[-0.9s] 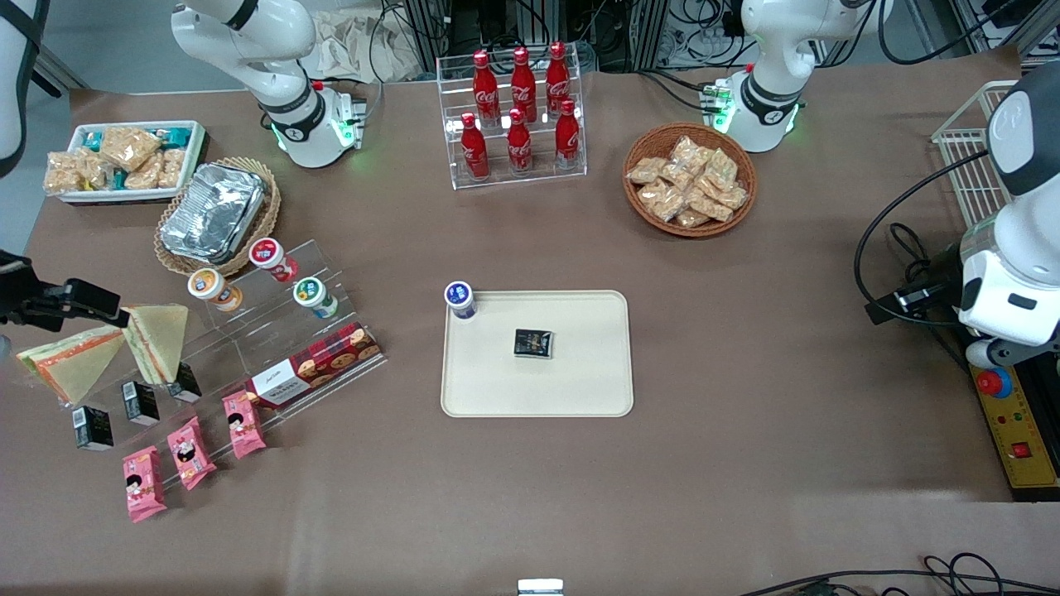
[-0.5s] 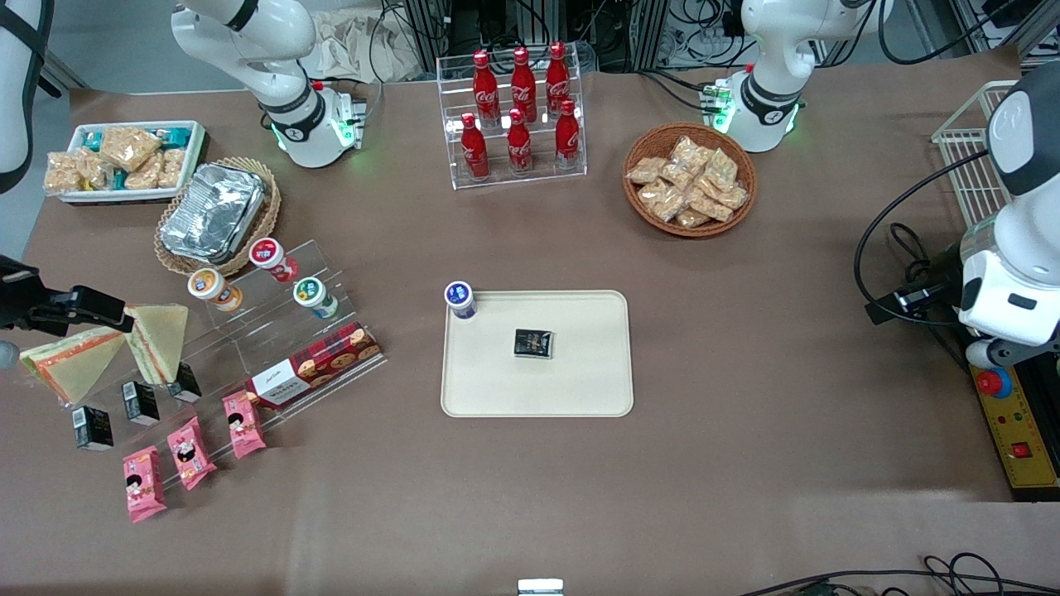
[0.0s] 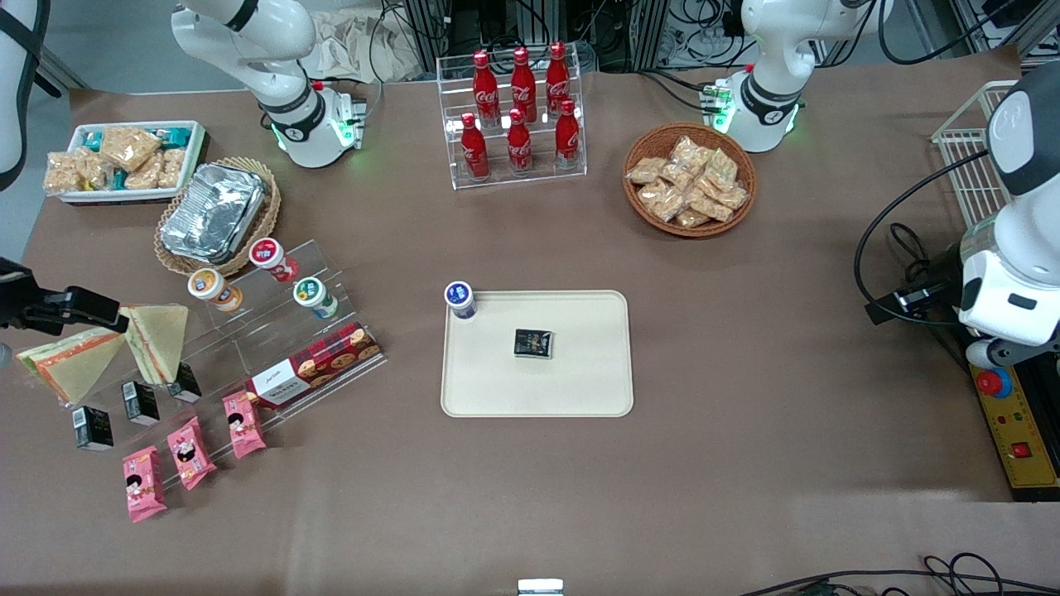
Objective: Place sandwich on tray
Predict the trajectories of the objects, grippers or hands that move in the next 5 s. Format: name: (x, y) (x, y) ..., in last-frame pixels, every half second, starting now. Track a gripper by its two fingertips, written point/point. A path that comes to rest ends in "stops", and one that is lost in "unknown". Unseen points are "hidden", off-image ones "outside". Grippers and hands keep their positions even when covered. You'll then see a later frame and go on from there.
wrapped triangular sandwich: (75, 361) (75, 361) (75, 361) (75, 361) (77, 361) (77, 360) (67, 348) (86, 340) (222, 362) (359, 388) (460, 384)
gripper: (65, 329)/(125, 327) (17, 320)/(74, 325) outside/(46, 343) (4, 345)/(44, 363) (33, 352)/(67, 373) (56, 364)/(72, 375) (47, 355)/(62, 363) (2, 330)/(22, 336) (179, 353)/(205, 350) (340, 382)/(368, 370) (442, 376)/(460, 357)

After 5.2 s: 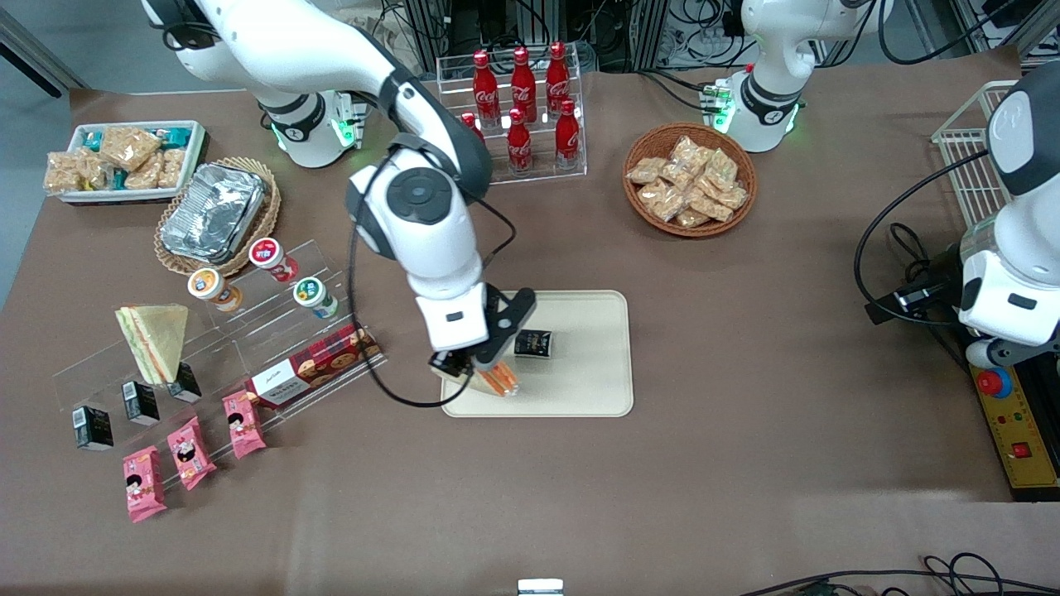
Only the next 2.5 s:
wrapped triangular sandwich: (494, 376) (510, 383) (515, 385) (520, 387) stops
gripper: (467, 372)/(482, 352) (507, 384)/(518, 364) (519, 391)/(529, 370) (524, 396)/(545, 357) (447, 414)/(486, 374) (261, 421)/(321, 393)

